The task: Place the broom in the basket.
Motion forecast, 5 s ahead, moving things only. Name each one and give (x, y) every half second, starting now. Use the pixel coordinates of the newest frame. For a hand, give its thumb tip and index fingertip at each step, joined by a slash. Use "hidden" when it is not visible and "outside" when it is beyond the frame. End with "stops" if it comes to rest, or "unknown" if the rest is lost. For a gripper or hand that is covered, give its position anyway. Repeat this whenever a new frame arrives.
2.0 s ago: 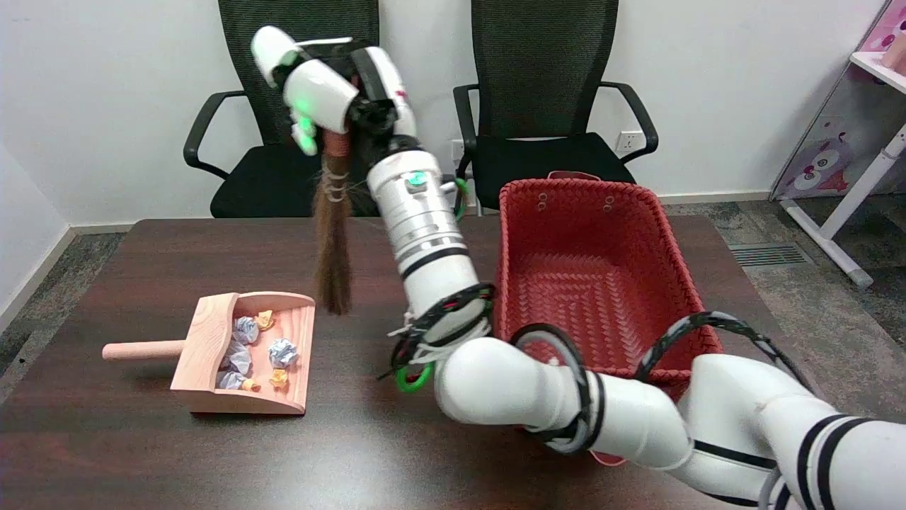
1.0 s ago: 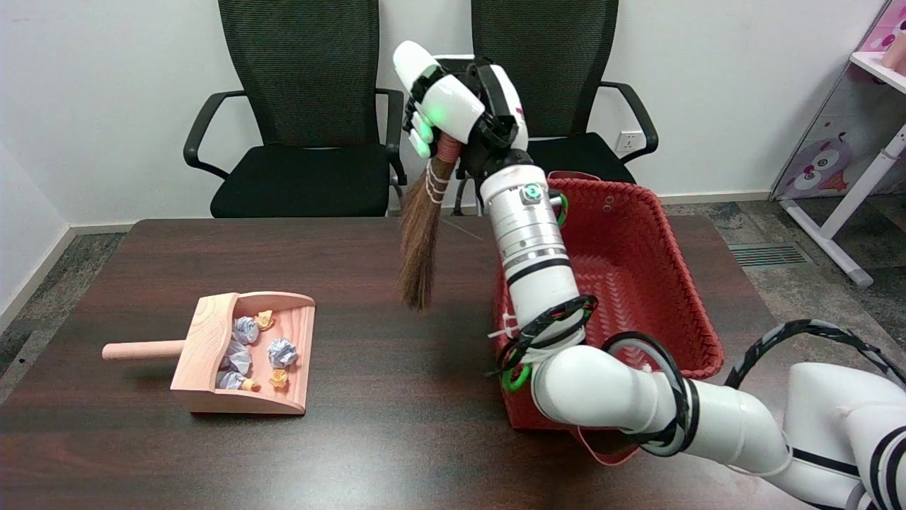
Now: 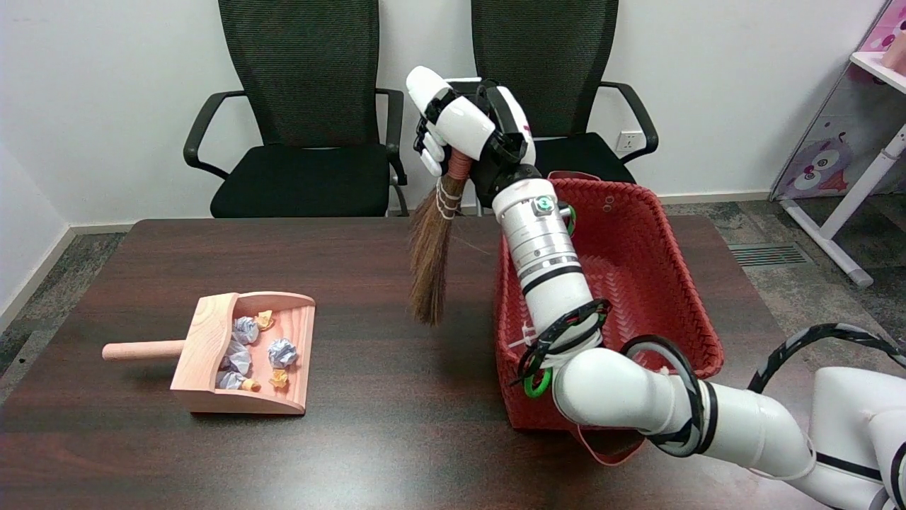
brown straw broom: (440, 222) (446, 200) (443, 171) (440, 169) (436, 167) (457, 151) (494, 128) (531, 104) (572, 125) (572, 186) (566, 239)
white five-fingered robot hand: (418, 74)/(437, 130) (403, 42)/(432, 96) (391, 7)/(422, 62) (384, 4)/(417, 59) (378, 1)/(412, 56) outside outside outside (549, 0)/(575, 20) (532, 48)/(561, 92) (522, 120)/(548, 160)

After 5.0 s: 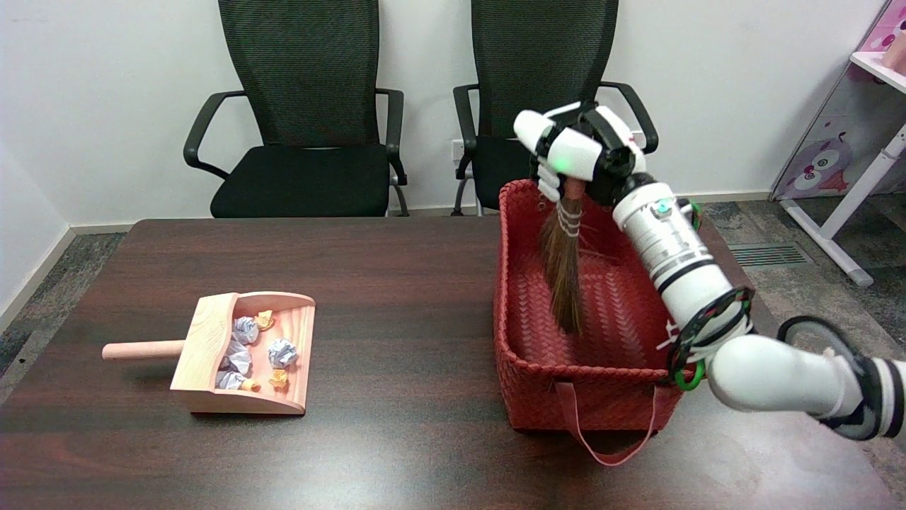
brown straw broom: (566, 239) (554, 259) (541, 280) (528, 292) (523, 295) (519, 298) stops
white five-fingered robot hand: (522, 120)/(548, 160) (503, 146)/(530, 184) (483, 172)/(512, 207) (464, 190)/(494, 223) (456, 193)/(482, 226) (451, 191)/(469, 217) (447, 186)/(456, 200) (440, 191)/(452, 166) (432, 196)/(448, 133) (442, 188)/(458, 100) (488, 164)/(510, 71)

